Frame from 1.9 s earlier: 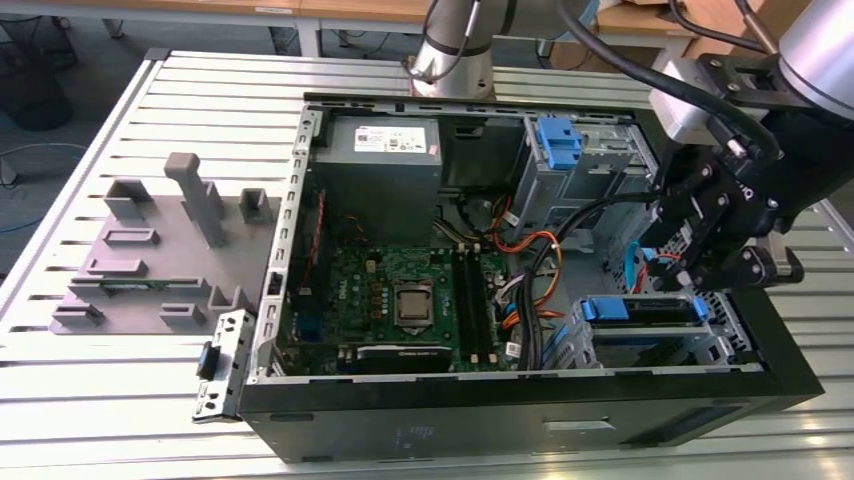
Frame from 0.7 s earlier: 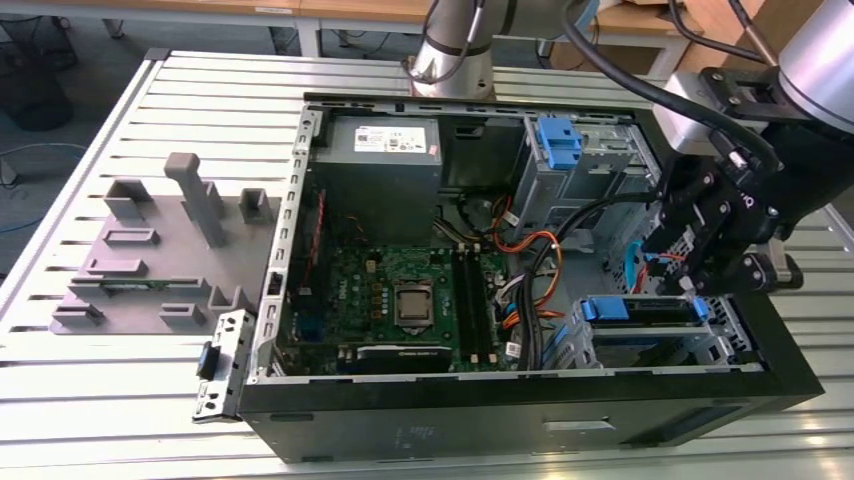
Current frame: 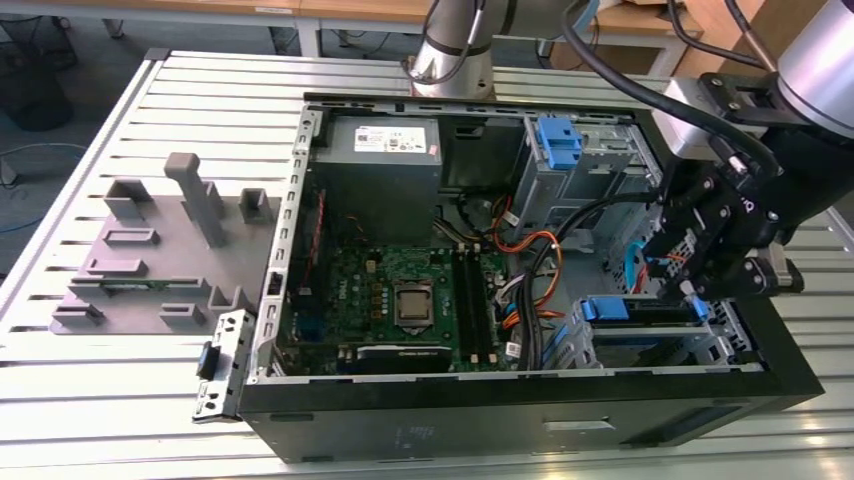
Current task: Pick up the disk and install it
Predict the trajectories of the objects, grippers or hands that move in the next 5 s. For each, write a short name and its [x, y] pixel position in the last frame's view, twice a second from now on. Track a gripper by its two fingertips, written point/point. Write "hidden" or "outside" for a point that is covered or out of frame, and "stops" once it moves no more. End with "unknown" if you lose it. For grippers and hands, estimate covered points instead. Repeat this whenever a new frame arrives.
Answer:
black robot gripper: [643, 253]/[660, 296] [645, 257]/[662, 300] [646, 259]/[663, 301] [646, 259]/[663, 301] [648, 267]/[657, 289] [650, 272]/[654, 281] stops

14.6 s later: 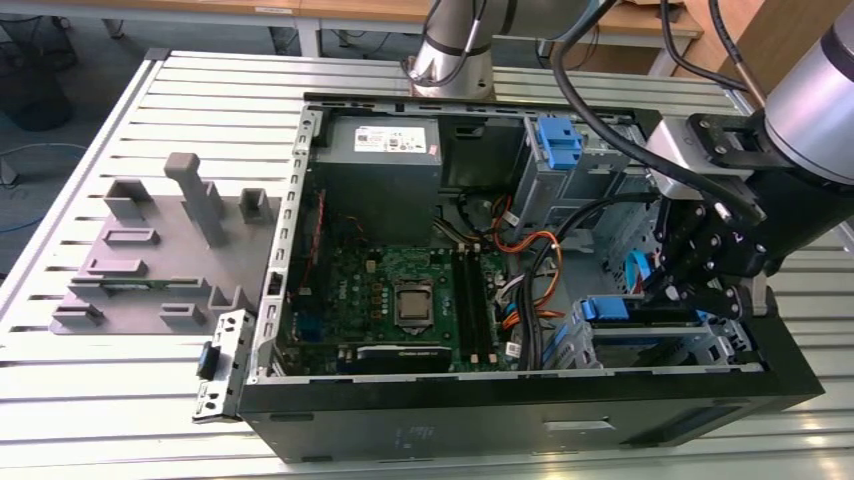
black robot gripper: [642, 285]/[646, 295] [641, 286]/[645, 296] [640, 287]/[644, 296] [640, 288]/[644, 297] [639, 289]/[643, 298] [641, 285]/[646, 299] [643, 281]/[650, 299] [645, 276]/[653, 299] [651, 270]/[660, 297] [656, 268]/[666, 296] [662, 267]/[671, 295]

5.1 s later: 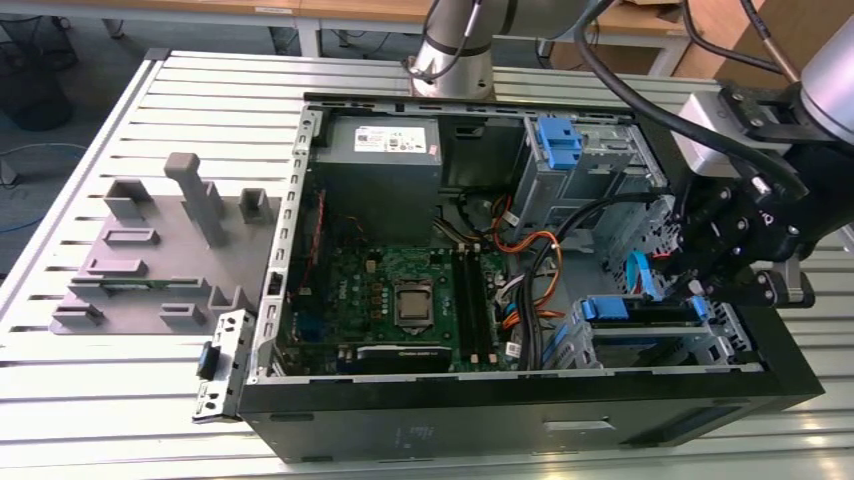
black robot gripper: [663, 267]/[673, 295] [667, 266]/[676, 293] [670, 265]/[680, 292] [674, 264]/[683, 290] [675, 264]/[685, 289] [675, 264]/[685, 289] [673, 260]/[683, 285] [671, 255]/[681, 279] [671, 253]/[681, 277] stops

